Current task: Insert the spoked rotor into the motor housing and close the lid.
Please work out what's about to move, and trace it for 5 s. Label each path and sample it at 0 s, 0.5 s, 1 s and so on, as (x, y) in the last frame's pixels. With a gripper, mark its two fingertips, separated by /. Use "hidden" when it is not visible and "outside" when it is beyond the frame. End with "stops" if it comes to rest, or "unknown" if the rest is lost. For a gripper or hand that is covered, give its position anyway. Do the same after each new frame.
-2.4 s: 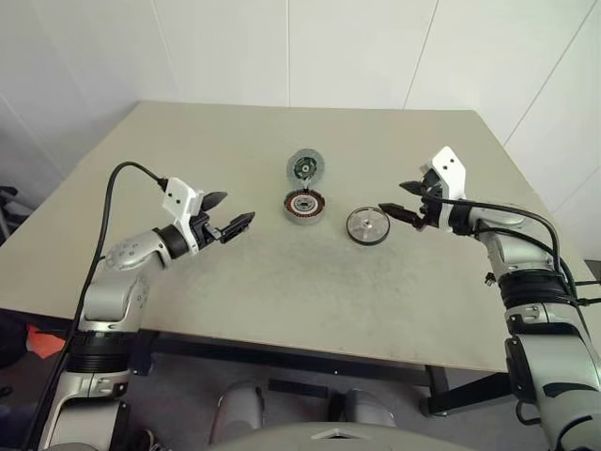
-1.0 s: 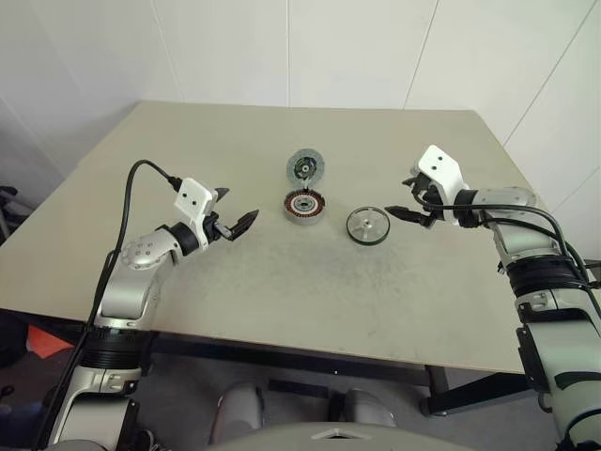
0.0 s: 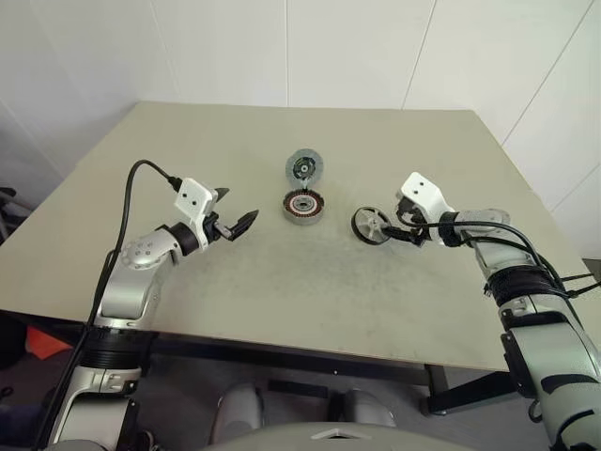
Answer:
spoked rotor: (371, 225) (375, 214) (362, 195) (360, 186) (396, 195) (412, 214) (408, 214) (408, 214) hidden hidden hidden
right gripper: (393, 212)/(381, 230) (386, 213)/(383, 220) (377, 194)/(372, 199) (372, 184)/(369, 191) (408, 192)/(404, 200) (422, 208)/(418, 217) (408, 200)/(403, 216) (355, 195)/(351, 213) (307, 200)/(311, 221) (304, 197)/(305, 216) (300, 195)/(300, 212)

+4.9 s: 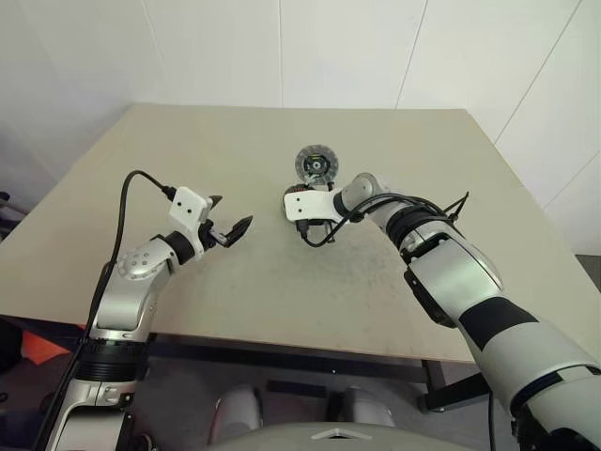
motor housing with copper coils: (302, 204) (310, 202) (336, 196) (340, 213) (330, 233) stops
round lid with circuit board: (316, 164) (322, 163) (355, 161) (359, 175) (337, 188) (325, 191) stops
left gripper: (223, 196)/(253, 216) (223, 196)/(253, 216) (224, 197)/(254, 216) (226, 198)/(256, 217) (226, 199)/(256, 217) (225, 200)/(254, 218) (227, 208)/(255, 222) (233, 218)/(260, 229) (238, 222)/(265, 231) (243, 223)/(264, 232) (252, 227)/(260, 232)
right gripper: (300, 195)/(300, 212) (307, 193)/(307, 210) (336, 189)/(336, 205) (346, 207)/(346, 223) (341, 224)/(341, 240) (337, 216)/(333, 239) (324, 197)/(316, 223) (313, 185)/(306, 210) (310, 180)/(305, 205) (311, 172)/(304, 197) (313, 167)/(306, 193)

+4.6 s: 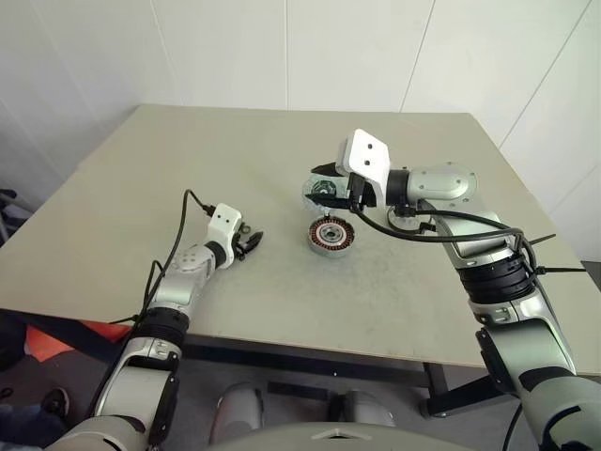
spoked rotor: (407, 218) (408, 218) (414, 219) (419, 220) (421, 221) (423, 221) (423, 221) (420, 219) (420, 219) (415, 217) (412, 216)
motor housing with copper coils: (331, 237) (331, 237) (336, 237) (340, 238) (342, 239) (343, 239) (343, 239) (340, 238) (339, 238) (335, 237) (333, 237)
round lid with circuit board: (323, 192) (322, 192) (328, 192) (333, 192) (334, 192) (335, 192) (335, 192) (331, 192) (331, 193) (327, 193) (324, 192)
small metal ring: (245, 228) (259, 226) (297, 199) (333, 207) (344, 228) (346, 236) (344, 235) (341, 234) (340, 234) (336, 233) (333, 233)
left gripper: (244, 224)/(263, 232) (259, 222)/(267, 227) (297, 194)/(304, 200) (331, 202)/(339, 209) (343, 223)/(349, 230) (345, 231)/(351, 239) (339, 186)/(347, 203) (247, 175)/(264, 185) (227, 177)/(245, 184) (221, 178)/(241, 184) (217, 177)/(237, 183)
right gripper: (311, 170)/(304, 195) (314, 167)/(307, 192) (320, 164)/(313, 188) (333, 158)/(324, 182) (341, 156)/(331, 179) (341, 157)/(330, 180) (340, 159)/(330, 181) (354, 206)/(349, 212) (349, 226)/(346, 230) (338, 230)/(335, 234) (332, 229)/(329, 232)

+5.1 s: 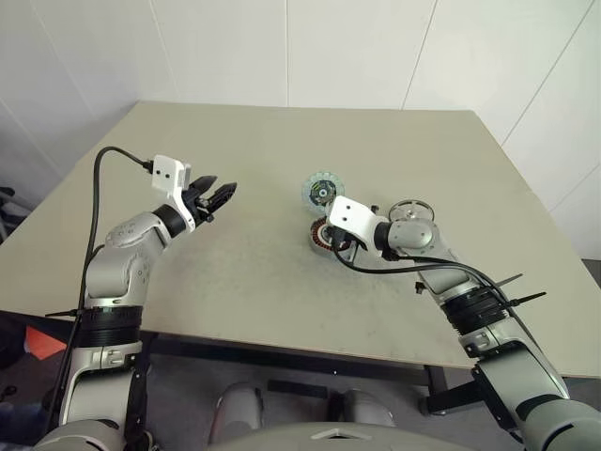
spoked rotor: (411, 216) (411, 216) hidden (413, 217) (415, 218) (415, 212) (408, 185) (385, 196) (357, 216) (339, 228) (341, 229)
left gripper: (217, 177)/(237, 183) (215, 176)/(235, 182) (217, 178)/(237, 184) (229, 186)/(247, 195) (243, 196)/(259, 205) (252, 202)/(268, 213) (254, 205)/(269, 215) (258, 205)/(274, 216) stops
right gripper: (331, 228)/(328, 232) (330, 218)/(327, 222) (369, 216)/(365, 221) (400, 199)/(398, 205) (414, 213)/(415, 218) (417, 214)/(420, 219) (413, 188)/(416, 195) (390, 199)/(393, 206) (362, 218)/(364, 225) (345, 229)/(349, 237) (356, 224)/(359, 235)

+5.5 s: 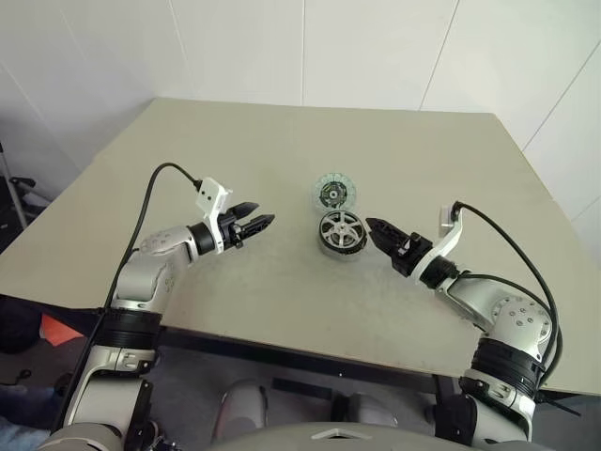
spoked rotor: (342, 231) (343, 235) (339, 236) (339, 236) (338, 236) (332, 235) (329, 234) (332, 230) (348, 233) (323, 231) (314, 233)
motor housing with copper coils: (342, 240) (343, 240) (339, 240) (339, 240) (338, 240) (332, 239) (327, 238) (330, 233) (347, 238) (322, 235) (312, 236)
round lid with circuit board: (334, 193) (334, 193) (331, 194) (331, 194) (331, 194) (323, 194) (323, 190) (341, 189) hidden (362, 229) (360, 228)
left gripper: (259, 204)/(275, 215) (258, 204)/(274, 215) (258, 204)/(274, 215) (258, 203)/(274, 214) (281, 210)/(296, 223) (282, 211)/(297, 225) (279, 210)/(295, 223) (273, 210)/(289, 223) (274, 224)/(292, 234) (265, 237)/(284, 245) (262, 230)/(279, 238)
right gripper: (366, 219)/(370, 234) (348, 217)/(351, 223) (342, 231)/(344, 236) (339, 219)/(338, 224) (349, 239)/(352, 244) (347, 238)/(351, 244) (336, 230)/(347, 254) (333, 229)/(338, 249) (340, 224)/(336, 244) (308, 218)/(303, 232) (328, 211)/(324, 223)

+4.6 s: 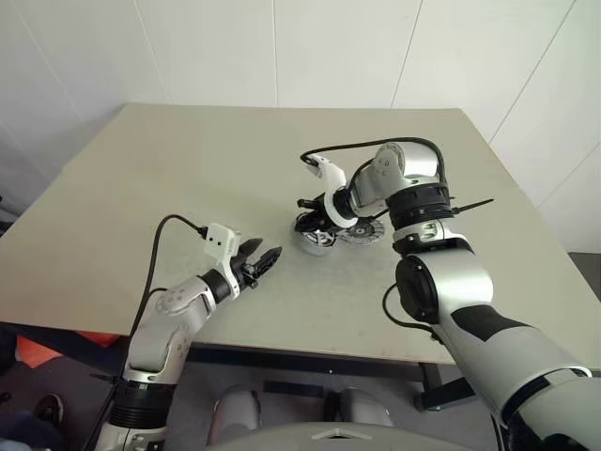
round lid with circuit board: (362, 229) (360, 228) (362, 226) (364, 224) (355, 222) (316, 231) (317, 232) (317, 232) (314, 237) stops
left gripper: (263, 240)/(282, 247) (261, 227)/(279, 236) (261, 213)/(277, 223) (264, 200)/(279, 211) (264, 202)/(280, 212) (259, 202)/(274, 212) stops
right gripper: (300, 217)/(295, 229) (338, 208)/(334, 220) (391, 196)/(388, 208) (399, 207)/(398, 219) (340, 216)/(334, 226) (317, 234)/(312, 239) (323, 211)/(319, 214) (311, 197)/(307, 200) (306, 222)/(302, 225) (310, 221)/(304, 226) (314, 211)/(301, 224)

